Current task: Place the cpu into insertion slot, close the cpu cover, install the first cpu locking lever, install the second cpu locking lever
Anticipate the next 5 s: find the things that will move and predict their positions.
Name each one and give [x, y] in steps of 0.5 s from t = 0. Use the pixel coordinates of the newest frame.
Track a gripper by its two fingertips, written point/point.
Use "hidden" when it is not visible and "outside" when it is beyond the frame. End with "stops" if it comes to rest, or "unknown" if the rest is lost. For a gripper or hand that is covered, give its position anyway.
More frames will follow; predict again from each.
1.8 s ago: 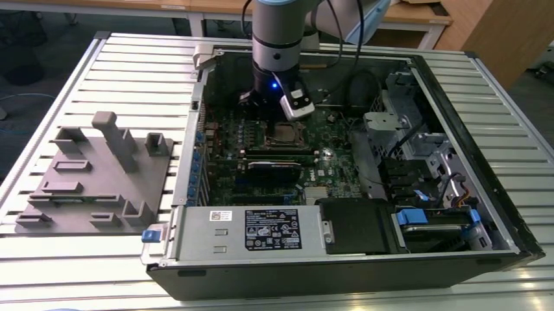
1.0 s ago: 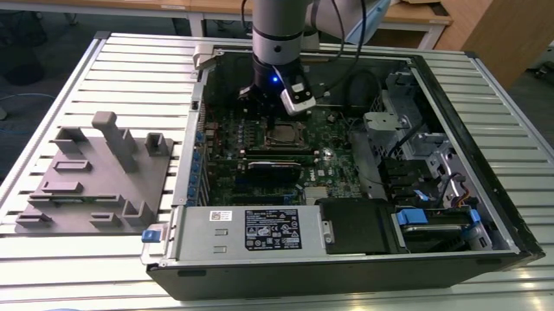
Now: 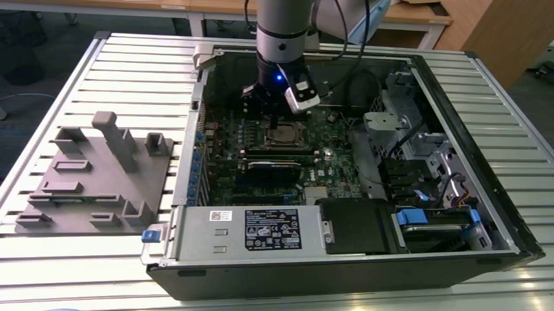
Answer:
gripper: [273, 128]/[273, 128] [277, 127]/[277, 127] [280, 127]/[280, 127] stops

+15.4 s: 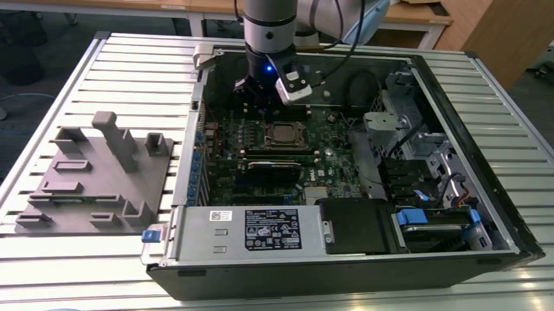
gripper: [269, 122]/[269, 122] [268, 122]/[267, 122] [266, 122]/[266, 122] [265, 122]/[264, 122] [264, 122]/[263, 122] [263, 122]/[263, 122] [263, 121]/[263, 121] [262, 116]/[262, 116] stops

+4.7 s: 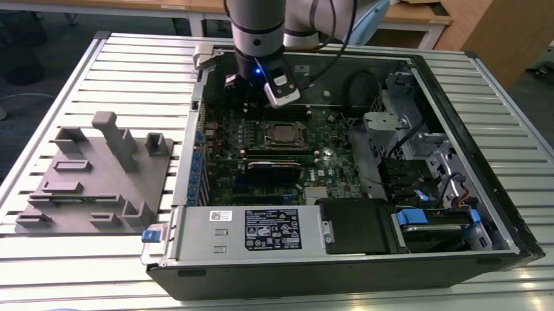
metal cpu locking lever: [260, 113] [260, 113] [260, 113] [260, 113] [260, 113] [260, 113] [260, 113] [260, 113] [261, 113] [264, 113] [271, 116]

